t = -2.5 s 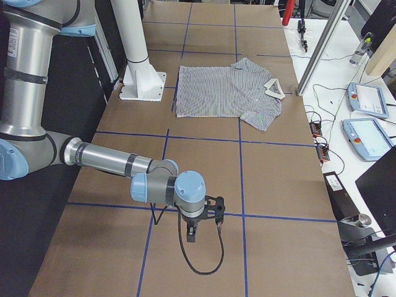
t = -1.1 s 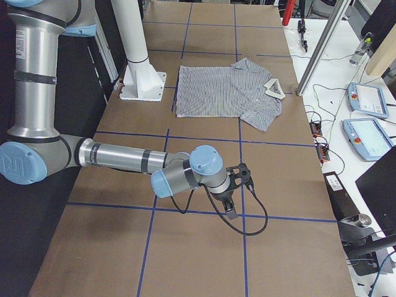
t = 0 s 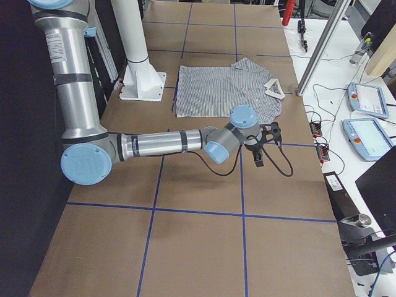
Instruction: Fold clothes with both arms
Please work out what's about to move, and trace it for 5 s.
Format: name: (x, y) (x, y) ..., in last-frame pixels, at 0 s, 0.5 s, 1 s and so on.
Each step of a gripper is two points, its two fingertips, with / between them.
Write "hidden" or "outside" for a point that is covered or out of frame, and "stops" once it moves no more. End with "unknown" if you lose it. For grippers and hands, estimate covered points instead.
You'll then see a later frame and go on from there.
robot's right gripper: (255, 150)/(259, 169) (265, 122)/(266, 136) (266, 120)/(266, 131) (263, 123)/(264, 132) (263, 126)/(263, 134) (263, 127)/(263, 133) (264, 127)/(264, 131) (265, 124)/(265, 124) (261, 101)/(261, 101) (259, 89)/(259, 89) (260, 83)/(258, 89)

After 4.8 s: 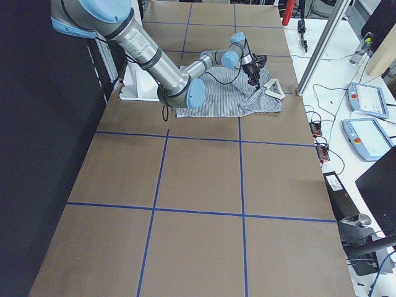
robot's left gripper: outside/(239, 5) (247, 3)/(240, 8) (248, 22)/(244, 26) (248, 43)/(248, 47) (247, 54)/(247, 58) (245, 57)/(245, 61) (246, 59)/(246, 61) (247, 59)/(247, 59) (245, 65)/(245, 65) (248, 74)/(248, 74) (248, 72)/(249, 77)
robot's right gripper: (259, 87)/(258, 89) (263, 81)/(261, 90) (265, 96)/(268, 109) (261, 108)/(266, 122) (261, 110)/(266, 124) (261, 111)/(265, 126) (260, 112)/(265, 126) (260, 112)/(265, 127) (260, 112)/(265, 127) (261, 112)/(265, 126) (259, 109)/(264, 124)

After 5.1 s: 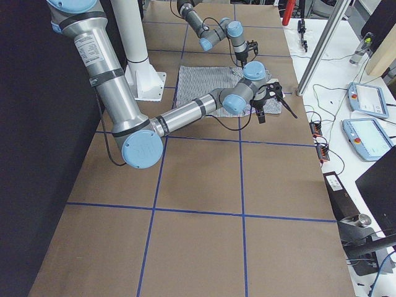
robot's left gripper: (247, 71)/(248, 77) (233, 59)/(232, 66) (210, 59)/(209, 65) (190, 62)/(189, 67) (182, 67)/(182, 70) stops
robot's right gripper: (258, 108)/(262, 123) (234, 99)/(235, 113) (204, 95)/(203, 107) (191, 98)/(190, 108) (190, 97)/(188, 108) (190, 98)/(188, 108) (190, 98)/(188, 108) (190, 98)/(188, 109) (187, 103)/(186, 110) (183, 108)/(181, 114) (182, 111)/(181, 117)

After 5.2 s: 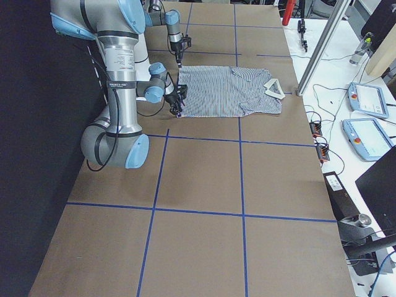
striped polo shirt: (228, 92) (228, 92) (227, 91) (225, 89) (218, 86) (210, 84) (219, 85) (227, 87) stops
robot's left gripper: (180, 69)/(180, 69) (180, 69)/(180, 69) (180, 69)/(180, 69) (180, 67)/(180, 67) (173, 47)/(173, 47) (174, 34)/(174, 34) (202, 37)/(202, 37) (222, 40)/(222, 41) (235, 51)/(235, 51) (241, 61)/(241, 61) (242, 62)/(242, 63)
robot's right gripper: (181, 112)/(180, 117) (181, 113)/(180, 117) (180, 114)/(180, 115) (180, 112)/(180, 112) (172, 94)/(172, 94) (167, 77)/(167, 77) (199, 78)/(199, 78) (228, 89)/(228, 89) (243, 98)/(243, 98) (249, 108)/(249, 108) (250, 112)/(250, 113)

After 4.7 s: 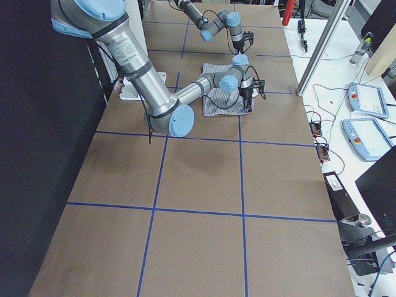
striped polo shirt: (228, 90) (228, 90) (228, 90) (228, 90) (228, 90) (228, 90) (228, 90) (228, 90) (230, 85) (235, 80) (242, 77)
robot's left gripper: (242, 62)/(242, 62) (242, 61)/(242, 62) (233, 55)/(232, 62) (216, 59)/(214, 65) (210, 63)/(209, 66) (207, 65)/(206, 69) (206, 66)/(205, 68) (206, 66)/(206, 66) (220, 59)/(220, 59) (241, 52)/(241, 52) (261, 50)/(261, 50)
robot's right gripper: (250, 111)/(250, 111) (250, 111)/(250, 114) (251, 104)/(252, 114) stops

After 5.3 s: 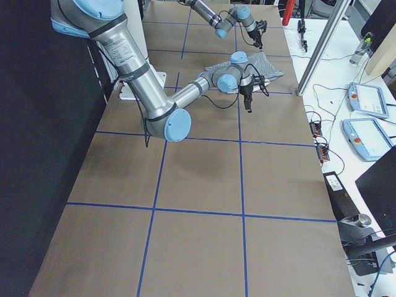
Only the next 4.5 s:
striped polo shirt: (246, 74) (246, 74) (246, 74) (246, 74) (246, 75) (246, 78) (244, 82) (238, 87) (235, 90) (235, 90)
robot's left gripper: (261, 48)/(260, 50) (261, 45)/(259, 52) (261, 44)/(258, 52) (261, 44)/(258, 52) (261, 44)/(258, 52) (260, 44)/(258, 52) (260, 45)/(257, 53) (258, 47)/(255, 55) stops
robot's right gripper: (251, 102)/(250, 113) (251, 91)/(248, 101) (251, 83)/(247, 92) (250, 85)/(246, 93) (250, 88)/(247, 92) (247, 90)/(247, 90) (236, 100)/(235, 101) (224, 105)/(224, 106) (220, 100)/(218, 107) (209, 90)/(207, 100)

